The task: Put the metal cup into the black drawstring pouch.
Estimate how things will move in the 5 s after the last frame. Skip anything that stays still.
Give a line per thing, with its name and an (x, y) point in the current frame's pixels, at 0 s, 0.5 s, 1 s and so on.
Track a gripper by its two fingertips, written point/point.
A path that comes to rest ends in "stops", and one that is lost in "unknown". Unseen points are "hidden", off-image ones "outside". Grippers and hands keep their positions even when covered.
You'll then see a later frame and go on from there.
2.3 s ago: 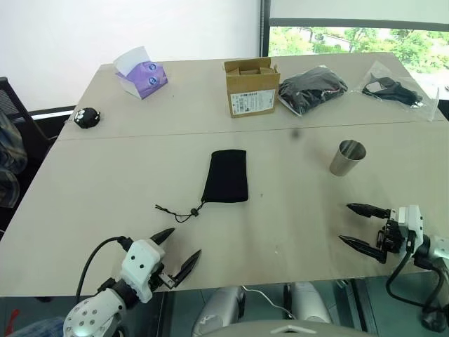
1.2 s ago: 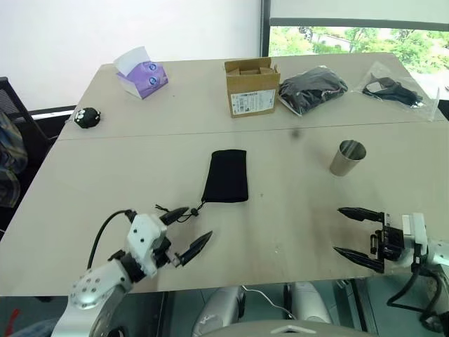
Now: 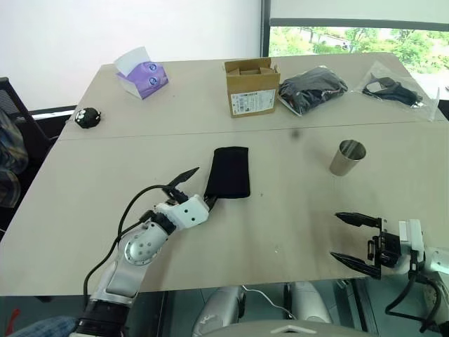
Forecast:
black drawstring pouch: (229, 173) (228, 171) (234, 146) (239, 144) (244, 144) (252, 145) (260, 145) (258, 148) (254, 143) (259, 131) (256, 133)
metal cup: (347, 157) (347, 157) (346, 156) (350, 159) (317, 153) (281, 150) (274, 147) (264, 152) (260, 149) (267, 135) (264, 130)
left gripper: (199, 167)/(221, 191) (209, 173)/(215, 183) (221, 140)/(222, 145) (228, 135)/(229, 139) (233, 133)/(234, 137) (244, 134)/(245, 138) (261, 137)/(262, 141) (259, 139)/(261, 143) (254, 129)/(256, 134) (262, 116)/(264, 121) (258, 116)/(261, 120)
right gripper: (334, 214)/(330, 253) (335, 214)/(330, 252) (345, 155)/(326, 187) (349, 153)/(334, 177) (315, 153)/(303, 166) (279, 153)/(269, 163) (273, 149)/(263, 160) (273, 143)/(263, 164) (273, 154)/(262, 179) (266, 169)/(253, 183) (279, 149)/(272, 156)

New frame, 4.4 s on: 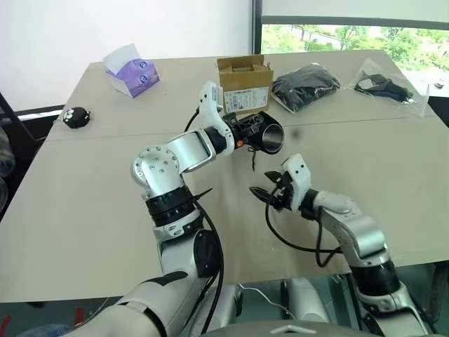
black drawstring pouch: (260, 131) (256, 133) (258, 130) (281, 114) (320, 118) (313, 130) (283, 137) (258, 135) (290, 140) (260, 139) (276, 138)
metal cup: (267, 136) (265, 131) (263, 128) hidden hidden hidden hidden hidden hidden (258, 139) (276, 140)
left gripper: (262, 117)/(265, 121) (259, 116)/(261, 120) (258, 110)/(261, 114) (265, 84)/(271, 87) (268, 59)/(282, 64) (269, 75)/(287, 87) (268, 81)/(290, 100) (269, 78)/(287, 94) (271, 82)/(277, 86) (256, 52)/(266, 57) (264, 63)/(273, 72)
right gripper: (264, 173)/(249, 188) (276, 153)/(268, 161) (297, 109)/(294, 113) (333, 2)/(329, 5) (295, 0)/(290, 0) (283, 0)/(278, 0) (275, 0)/(270, 0) stops

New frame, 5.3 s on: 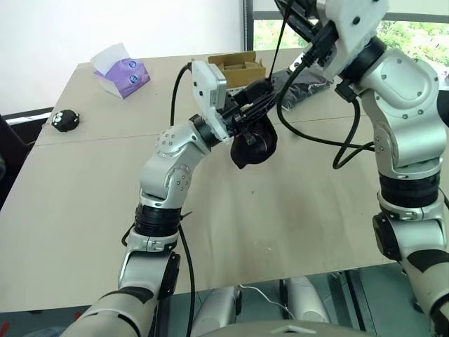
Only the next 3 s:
black drawstring pouch: (254, 140) (286, 134) (262, 145) (323, 121) (384, 98) (342, 146) (287, 183)
left gripper: (272, 80)/(280, 93) (279, 72)/(288, 78) (282, 71)/(288, 76) (277, 90)/(289, 102) (272, 108)/(290, 128) (236, 141)/(255, 161) (193, 188)/(211, 206)
right gripper: (276, 0)/(272, 0) (274, 0)/(269, 0) (272, 0)/(267, 0) outside outside (332, 72)/(325, 78) (337, 162)/(327, 176)

